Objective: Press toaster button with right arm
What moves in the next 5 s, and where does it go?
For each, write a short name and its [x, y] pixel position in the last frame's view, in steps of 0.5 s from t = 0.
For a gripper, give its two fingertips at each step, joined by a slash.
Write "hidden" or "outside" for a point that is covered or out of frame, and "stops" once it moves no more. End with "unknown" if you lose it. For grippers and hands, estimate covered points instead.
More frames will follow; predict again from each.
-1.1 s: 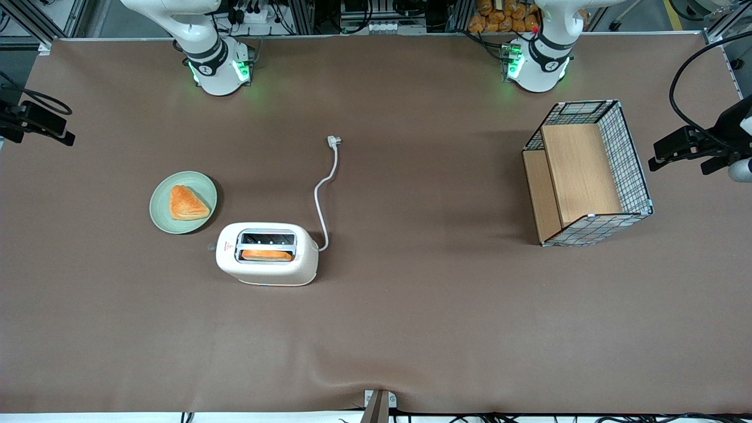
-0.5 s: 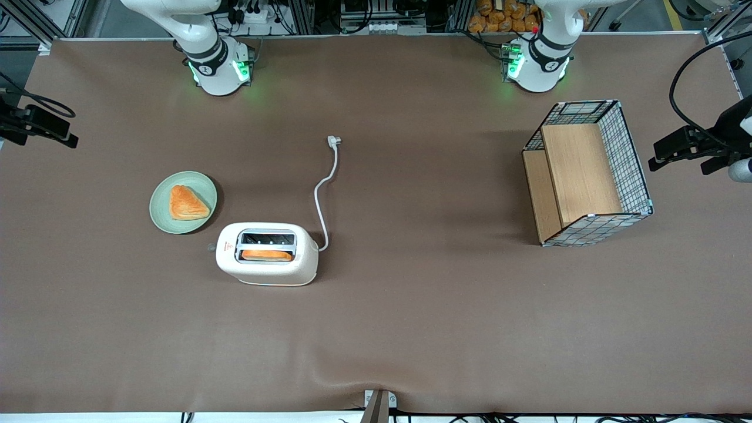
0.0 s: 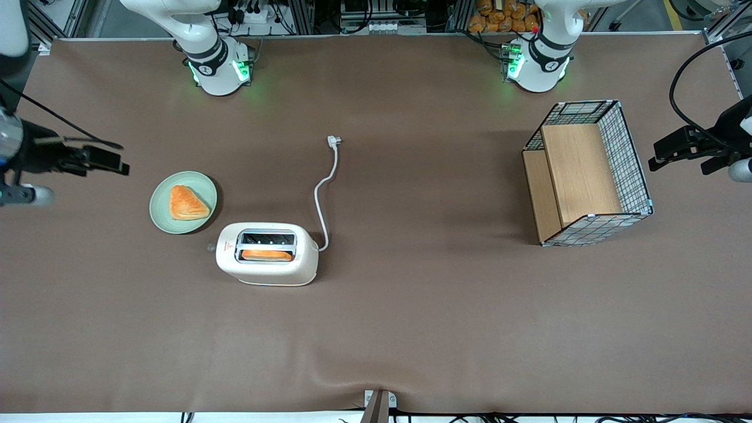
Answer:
gripper: [89, 172]/[128, 171] [140, 210]/[171, 209] [186, 224]/[199, 225] [205, 235]/[206, 235] [215, 242]/[215, 242] [219, 246]/[220, 246] [224, 248]/[224, 248] [224, 249]/[224, 249] [223, 249]/[223, 249] [223, 248]/[223, 248] [209, 249]/[211, 249]

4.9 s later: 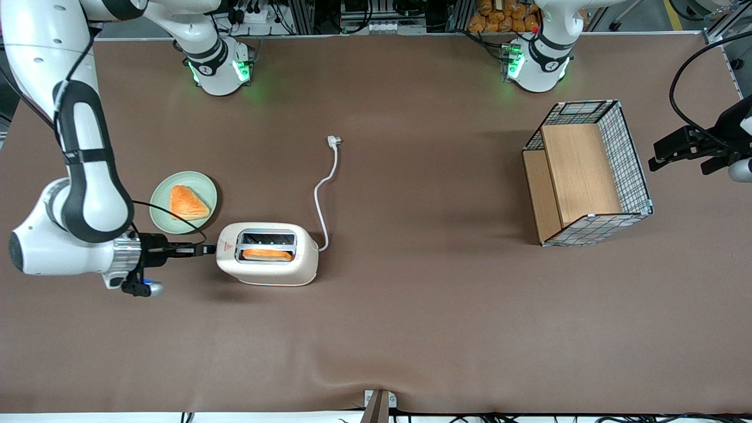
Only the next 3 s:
gripper: [213, 249]/[214, 249] [174, 248]/[191, 247] [114, 238]/[148, 233] [60, 205]/[102, 199] [46, 171]/[89, 167] [48, 154]/[90, 157] [37, 153]/[81, 156]

